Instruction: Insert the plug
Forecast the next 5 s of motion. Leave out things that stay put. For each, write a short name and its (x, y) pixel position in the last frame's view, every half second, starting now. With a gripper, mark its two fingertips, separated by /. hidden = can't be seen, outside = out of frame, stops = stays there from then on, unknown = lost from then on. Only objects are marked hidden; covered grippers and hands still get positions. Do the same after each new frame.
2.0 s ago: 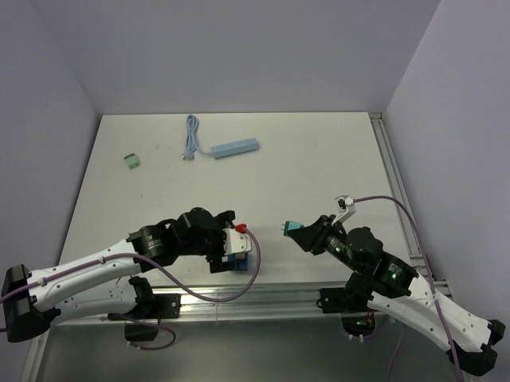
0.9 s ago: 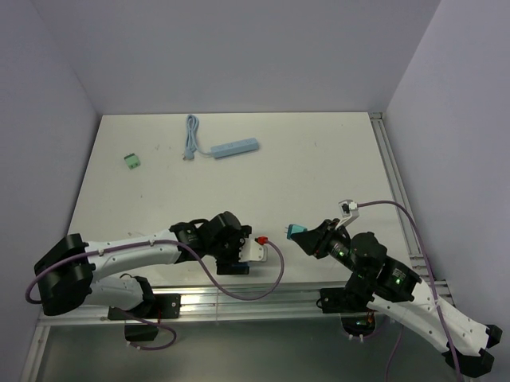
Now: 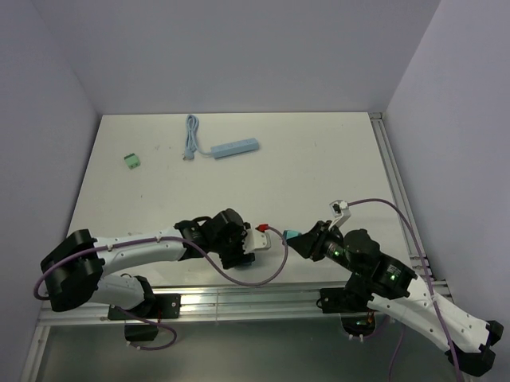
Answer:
teal plug: (292, 238) (286, 243) (281, 243) (273, 243) (261, 247) (258, 246) (260, 240) (255, 242) (255, 244) (255, 244) (249, 244)
blue cube socket: (242, 257) (248, 242) (244, 246) (240, 252) (237, 251) (237, 250) (237, 250) (235, 251) (235, 249) (235, 249) (229, 250)
robot's left gripper: (240, 244)/(243, 262) (246, 223)/(254, 240) (239, 232)/(242, 254) (234, 241)/(235, 263) (231, 239)/(233, 261) (230, 237)/(232, 260) (230, 237)/(232, 260) stops
robot's right gripper: (287, 240)/(292, 239) (280, 247)/(284, 247) (275, 245)/(279, 244) (268, 243)/(271, 243) (258, 250)/(261, 250) (254, 247)/(258, 248) (257, 242)/(260, 243) (251, 244)/(255, 245) (252, 245)/(256, 247) (252, 244)/(256, 246) (246, 245)/(251, 246)

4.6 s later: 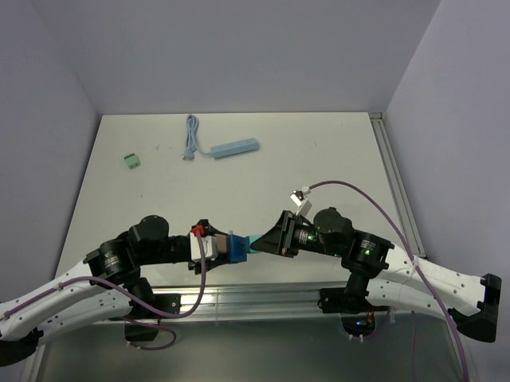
teal plug: (255, 244) (248, 245) (251, 243) (272, 242) (292, 247) (293, 250) (294, 251) (286, 249) (281, 244) (274, 244) (274, 246)
blue cube socket: (235, 249) (228, 250) (229, 249) (250, 248) (272, 255) (267, 263) (253, 268) (257, 260) (259, 249) stops
pink adapter: (222, 244) (221, 244) (226, 241) (246, 238) (267, 243) (262, 252) (245, 259) hidden (242, 237) (243, 239) (245, 241)
robot's left gripper: (228, 237)/(230, 260) (225, 238)/(227, 260) (226, 238)/(229, 260) (250, 235)/(254, 255) (270, 243)/(276, 260) (265, 248)/(272, 264) (245, 258)/(254, 271) (253, 247)/(262, 253) (249, 242)/(258, 245) (251, 244)/(259, 244) (252, 250)/(259, 248)
robot's right gripper: (251, 244)/(255, 245) (244, 246)/(249, 246) (242, 246)/(247, 246) (269, 243)/(274, 245) (289, 249)/(294, 252) (289, 250)/(294, 252) (291, 251)/(296, 253) (281, 249)/(287, 251) (278, 244)/(284, 246) (269, 244)/(276, 246) (268, 244)/(275, 246)

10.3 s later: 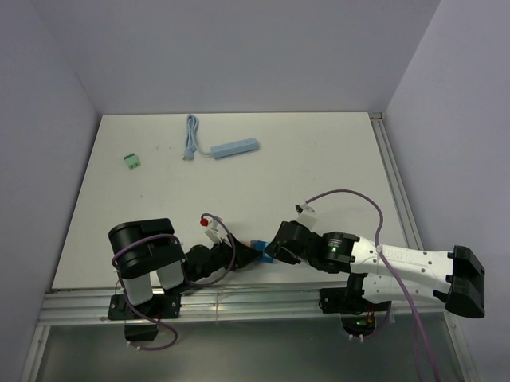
teal plug: (273, 249) (273, 250) (272, 249) (272, 249) (272, 248) (279, 248) (289, 249) (295, 251) stops
pink adapter: (244, 247) (244, 246) (243, 246) (243, 247) (243, 246) (260, 242) (261, 242) (261, 240) stops
robot's left gripper: (253, 256)/(262, 254) (253, 257)/(261, 257) (254, 258)/(262, 258) (254, 258)/(262, 258) (253, 258)/(261, 259) (252, 265)/(262, 267) (254, 260)/(264, 267) (257, 250)/(274, 263) (250, 250)/(271, 263) (248, 248)/(269, 263) (248, 243)/(268, 259)
robot's right gripper: (267, 249)/(275, 251) (268, 250)/(275, 252) (268, 250)/(275, 252) (268, 249)/(275, 251) (267, 248)/(275, 251) (275, 248)/(282, 250) (285, 248)/(293, 251) (291, 250)/(298, 253) stops

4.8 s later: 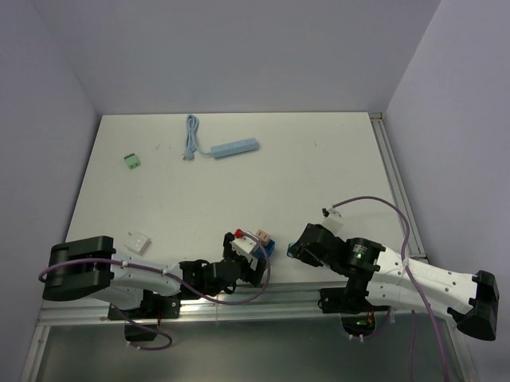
teal plug: (295, 251) (294, 250) (292, 250) (293, 250) (293, 251) (289, 250) (287, 249) (282, 250) (278, 251) stops
blue cube socket: (264, 248) (264, 248) (264, 248) (265, 247) (266, 246) (265, 252) (262, 258) (262, 259) (262, 257) (265, 254) (267, 251)
pink adapter: (263, 237) (263, 237) (264, 236) (265, 236) (266, 236) (261, 234) (255, 239) (253, 240) (252, 239) (255, 239) (251, 243)
robot's left gripper: (247, 246)/(268, 262) (249, 244)/(268, 259) (251, 243)/(268, 257) (253, 244)/(267, 254) (256, 242)/(269, 253) (252, 245)/(264, 253) (249, 253)/(259, 257) (247, 255)/(255, 257) (249, 255)/(257, 256) (254, 255)/(261, 253) (254, 257)/(261, 256)
robot's right gripper: (291, 249)/(298, 252) (291, 249)/(298, 252) (289, 249)/(296, 252) (289, 249)/(296, 252) (290, 250)/(297, 253) (285, 249)/(292, 252) (282, 249)/(289, 251) (276, 247)/(284, 250) (274, 250)/(281, 253) (271, 252)/(278, 256) (275, 250)/(282, 255)

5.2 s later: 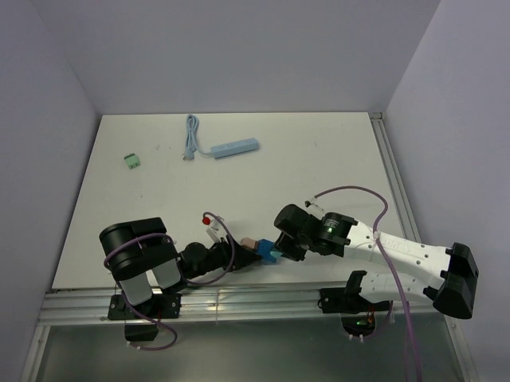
teal plug: (277, 251) (274, 246) (269, 239) (263, 242) (262, 245) (259, 245) (257, 245) (257, 248) (258, 245) (260, 245) (264, 240)
blue cube socket: (267, 251) (259, 247) (255, 247) (253, 247) (252, 247) (251, 247) (249, 247) (246, 251) (247, 255) (250, 259) (252, 259)
robot's left gripper: (254, 258)/(261, 257) (251, 262)/(259, 260) (251, 262)/(259, 261) (252, 262)/(259, 261) (252, 263)/(259, 261) (251, 263)/(258, 261) (250, 264)/(256, 262) (247, 272)/(251, 270) (247, 277)/(251, 274) (248, 282)/(252, 279) (250, 276)/(253, 273)
robot's right gripper: (274, 248)/(281, 253) (272, 242)/(280, 246) (262, 239)/(271, 239) (258, 243)/(265, 241) (259, 248)/(266, 244) (255, 248)/(262, 244) (254, 250)/(261, 244) (256, 254)/(262, 249) (256, 249)/(263, 245) (256, 250)/(264, 246) (261, 243)/(268, 242)

